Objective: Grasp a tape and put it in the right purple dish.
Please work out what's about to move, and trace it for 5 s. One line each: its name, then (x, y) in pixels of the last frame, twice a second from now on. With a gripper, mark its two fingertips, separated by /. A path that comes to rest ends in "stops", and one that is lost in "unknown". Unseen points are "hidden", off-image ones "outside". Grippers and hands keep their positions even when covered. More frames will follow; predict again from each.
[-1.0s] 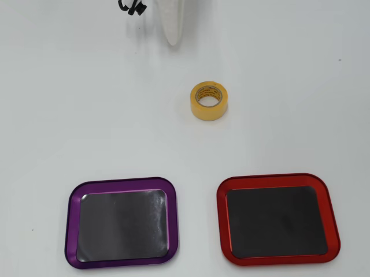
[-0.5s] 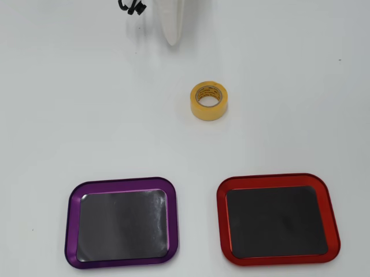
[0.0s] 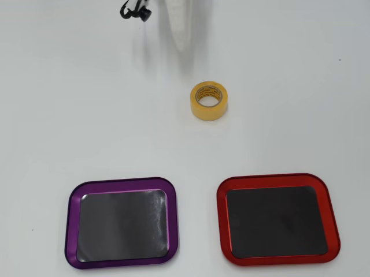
yellow tape roll: (209, 101) (209, 101) (209, 101) (210, 97) (208, 85) (194, 82) (190, 82) (190, 82) (190, 82) (189, 75) (189, 76)
gripper: (179, 43)/(179, 43) (194, 29)/(194, 32) (211, 49)/(217, 59) (215, 73)/(221, 83) (213, 83)/(219, 94) (212, 78)/(218, 90) (205, 71)/(211, 83) (198, 52)/(203, 59) (182, 66)/(193, 84) (185, 68)/(196, 87) (184, 77)/(195, 95)

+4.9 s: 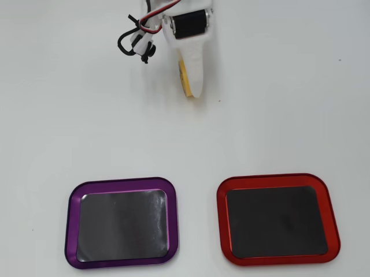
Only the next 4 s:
yellow tape roll: (190, 77) (187, 74) (186, 78) (143, 108) (123, 143) (119, 182) (117, 184) (123, 184) (142, 184)
gripper: (182, 74)/(194, 92) (184, 80)/(190, 90) (184, 88)/(190, 96) (156, 91)/(166, 88) (109, 173)/(114, 179) (111, 195)/(116, 203) (107, 197)/(112, 205) (109, 197)/(115, 204) (124, 166)/(130, 184)

